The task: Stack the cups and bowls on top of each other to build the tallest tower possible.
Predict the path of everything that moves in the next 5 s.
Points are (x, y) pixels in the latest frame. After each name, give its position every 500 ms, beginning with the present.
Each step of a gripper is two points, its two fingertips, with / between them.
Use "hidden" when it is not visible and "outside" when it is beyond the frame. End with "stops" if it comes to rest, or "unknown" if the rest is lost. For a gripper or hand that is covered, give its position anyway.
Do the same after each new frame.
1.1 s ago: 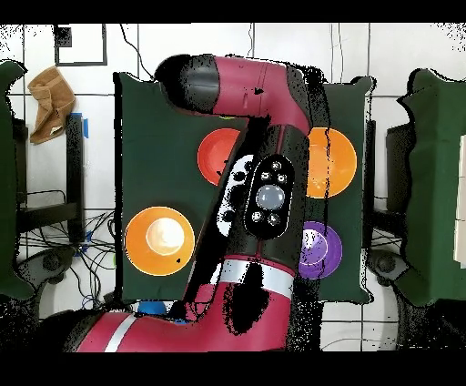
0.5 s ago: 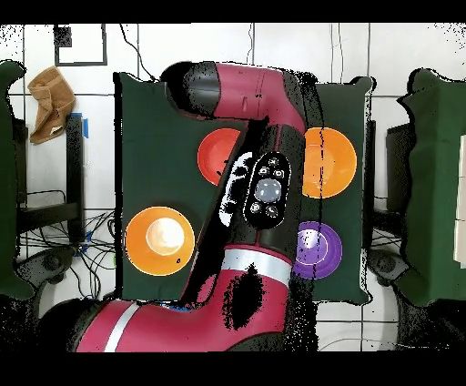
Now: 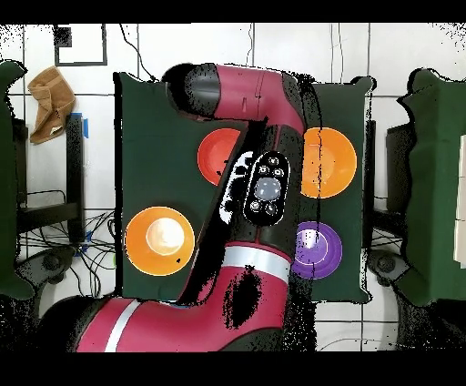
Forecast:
gripper: (236, 91)/(236, 91) (231, 90)/(241, 98) (231, 88)/(243, 99) (231, 88)/(243, 99) (234, 84)/(247, 95) (240, 73)/(253, 86) (247, 71)/(260, 85) (251, 89)/(263, 104) (249, 112)/(261, 127) (248, 118)/(260, 132) (245, 122)/(257, 135)

